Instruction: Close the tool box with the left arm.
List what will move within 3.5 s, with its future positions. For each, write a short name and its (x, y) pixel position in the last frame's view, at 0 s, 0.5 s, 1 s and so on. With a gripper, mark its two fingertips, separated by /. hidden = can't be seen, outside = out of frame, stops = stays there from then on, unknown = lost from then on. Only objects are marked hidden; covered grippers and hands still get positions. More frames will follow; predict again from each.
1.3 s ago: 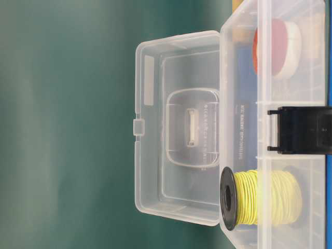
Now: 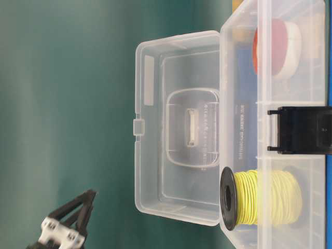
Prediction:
clear plastic toolbox lid: (178, 128) (178, 128) (178, 128) (176, 128) (174, 127) (188, 127) (222, 126) (222, 126)
black robot gripper: (92, 190)/(95, 192) (127, 165)/(130, 167) (147, 160)/(150, 163) (147, 171)/(150, 176) (142, 185)/(146, 192) (137, 202)/(140, 217) outside outside

